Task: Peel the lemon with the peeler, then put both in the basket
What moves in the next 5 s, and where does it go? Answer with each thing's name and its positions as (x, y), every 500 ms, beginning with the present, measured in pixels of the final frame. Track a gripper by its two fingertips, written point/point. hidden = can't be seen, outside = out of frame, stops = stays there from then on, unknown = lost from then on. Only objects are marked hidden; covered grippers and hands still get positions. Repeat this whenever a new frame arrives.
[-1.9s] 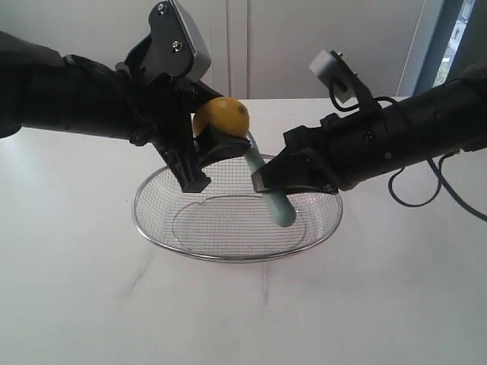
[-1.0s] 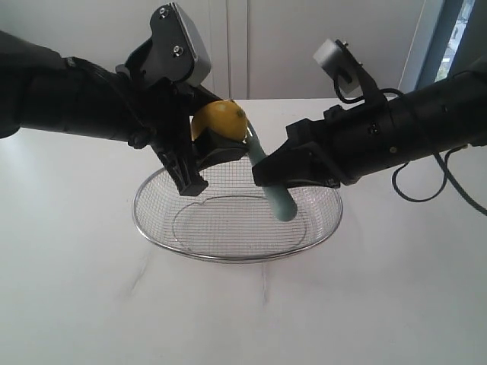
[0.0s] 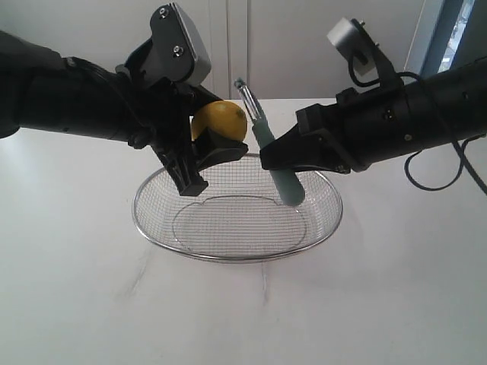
teal peeler: (269, 143) (289, 105) (339, 117) (306, 145) (274, 172) (249, 192) (255, 182) (256, 181) (258, 175) (262, 168) (274, 146)
robot's left gripper: (225, 110)/(248, 151) (225, 110)/(248, 151) (225, 110)/(248, 151) (226, 111)/(248, 152) (233, 118)/(254, 160) (233, 118)/(254, 160) (232, 117)/(253, 159) (225, 110)/(248, 151) stops
robot's right gripper: (258, 163)/(271, 166) (281, 129)/(295, 130) (328, 140)/(345, 139) (291, 205)/(306, 206) (244, 215)/(258, 217) (236, 211)/(250, 213) (239, 202)/(252, 204) (245, 198)/(258, 201) (245, 192)/(259, 194) (253, 185)/(266, 188) (259, 172)/(272, 175)

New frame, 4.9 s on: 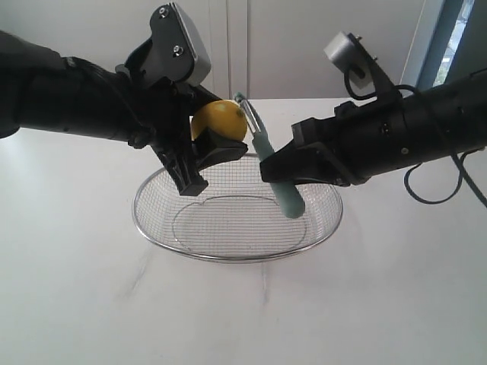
teal peeler: (269, 156) (291, 107) (299, 141) (307, 174) (268, 190) (252, 186) (251, 184) (256, 177) (261, 170) (263, 161) (264, 146)
robot's right gripper: (259, 176)/(272, 180) (285, 133)/(301, 131) (333, 146)/(351, 142) (296, 193)/(312, 192) (257, 211)/(272, 209) (241, 201)/(257, 201) (239, 194)/(255, 193) (246, 189)/(262, 187) (251, 188)/(267, 187) (252, 180)/(268, 179) (254, 167)/(271, 166)

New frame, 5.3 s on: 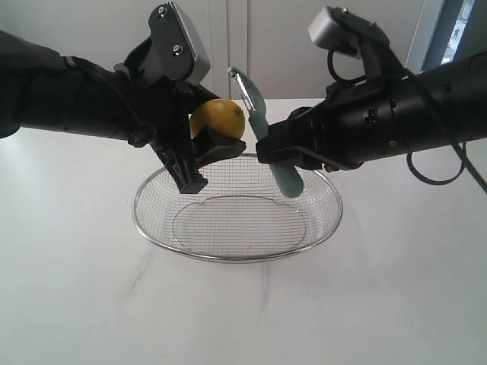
yellow lemon: (218, 123) (218, 123) (218, 123) (218, 123) (218, 123) (218, 123) (218, 123) (192, 114) (149, 98) (106, 83) (93, 88)
teal peeler: (266, 133) (313, 85) (317, 128) (312, 165) (268, 176) (265, 163) (265, 152) (289, 137) (329, 120) (368, 103) (331, 136)
robot's left gripper: (223, 108)/(246, 148) (223, 108)/(246, 148) (223, 108)/(246, 149) (223, 108)/(246, 149) (223, 108)/(246, 149) (223, 108)/(246, 149) (223, 108)/(246, 149) (223, 108)/(246, 149) (213, 93)/(238, 133) (113, 71)/(139, 113) (111, 71)/(137, 115)
robot's right gripper: (257, 154)/(274, 153) (305, 114)/(325, 109) (346, 128)/(367, 123) (294, 188)/(311, 186) (256, 192)/(272, 190) (253, 184)/(269, 183) (255, 171)/(271, 170) (259, 153)/(276, 152) (382, 85)/(406, 76) (361, 127)/(381, 121) (296, 165)/(312, 158)

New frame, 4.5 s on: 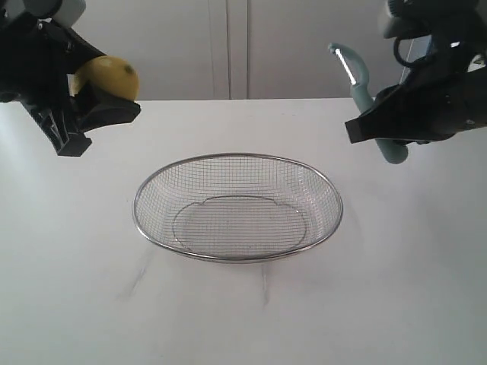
yellow lemon: (106, 83) (93, 88) (79, 92) (72, 96) (72, 96) (72, 96) (92, 102) (124, 112) (156, 123) (176, 150) (193, 176)
teal peeler: (368, 103) (331, 136) (295, 169) (273, 194) (273, 199) (273, 205) (272, 208) (269, 211) (266, 214) stops
robot's left gripper: (113, 71)/(139, 113) (111, 71)/(137, 115) (76, 87)/(102, 126) (72, 85)/(99, 123) (72, 86)/(99, 124) (72, 86)/(99, 124) (73, 86)/(100, 123) (88, 77)/(119, 107) (157, 109)/(184, 133) (179, 149)/(203, 169) (197, 175)/(221, 191)
robot's right gripper: (361, 127)/(381, 121) (296, 165)/(312, 158) (269, 188)/(283, 180) (270, 211)/(284, 203) (269, 216)/(282, 208) (269, 225)/(283, 217) (264, 222)/(286, 211) (262, 142)/(291, 130) (326, 146)/(342, 135) (346, 146)/(347, 146) (346, 146)/(347, 146)

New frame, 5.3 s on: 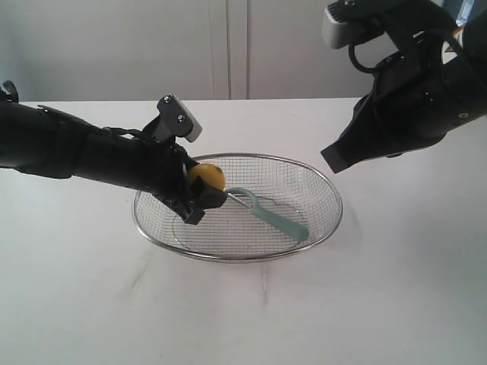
yellow lemon: (205, 181) (204, 192) (204, 193) (205, 202) (205, 209) (209, 211) (213, 214) (217, 216) stops
robot's left gripper: (208, 177)/(230, 201) (205, 187)/(226, 211) (205, 187)/(226, 212) (207, 196)/(227, 222) (207, 204)/(226, 230) (206, 183)/(230, 214) (201, 124)/(228, 146) (148, 132)/(150, 134) outside outside outside

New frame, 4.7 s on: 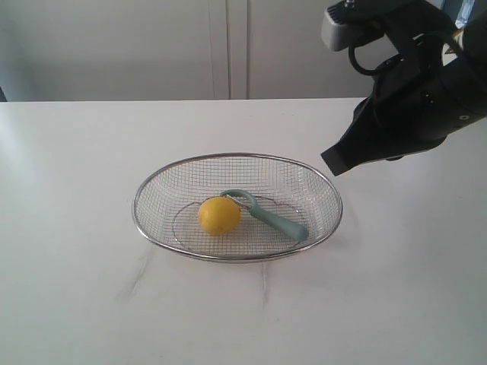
robot's right gripper: (346, 149)/(346, 149) (346, 149)/(346, 149) (346, 149)/(346, 149) (346, 149)/(346, 149) (346, 149)/(346, 149) (346, 149)/(346, 149) (346, 149)/(346, 149) (346, 149)/(346, 149) (346, 149)/(346, 149) (395, 91)/(395, 91) outside

